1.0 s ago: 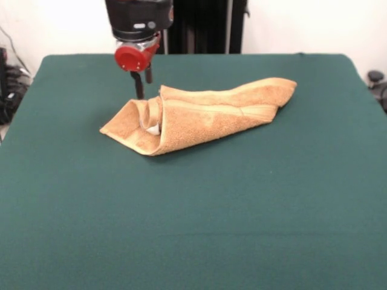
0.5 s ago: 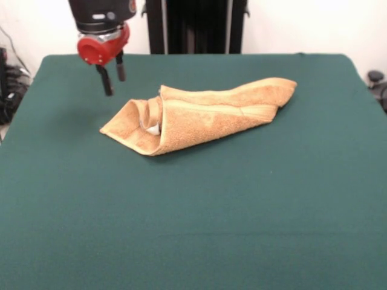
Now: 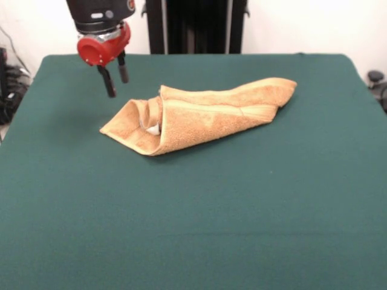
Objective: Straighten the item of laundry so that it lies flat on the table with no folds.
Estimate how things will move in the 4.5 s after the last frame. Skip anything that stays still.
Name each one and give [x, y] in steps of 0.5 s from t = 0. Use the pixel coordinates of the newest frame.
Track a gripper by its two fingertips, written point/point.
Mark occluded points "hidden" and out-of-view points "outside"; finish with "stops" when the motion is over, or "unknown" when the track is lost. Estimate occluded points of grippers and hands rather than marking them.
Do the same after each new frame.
orange towel: [195, 115] [195, 115] [195, 115] [195, 115] [195, 116] [197, 117] [202, 117] [206, 115] [211, 116] [215, 117]
gripper: [111, 94]/[121, 83] [132, 98]/[141, 87] [140, 102]/[148, 91] [141, 108]/[149, 97] [152, 114]/[160, 103] [156, 119]/[165, 108] [170, 121]/[178, 110] [177, 116]/[185, 105] [189, 119]/[197, 109] [199, 134]/[206, 124]

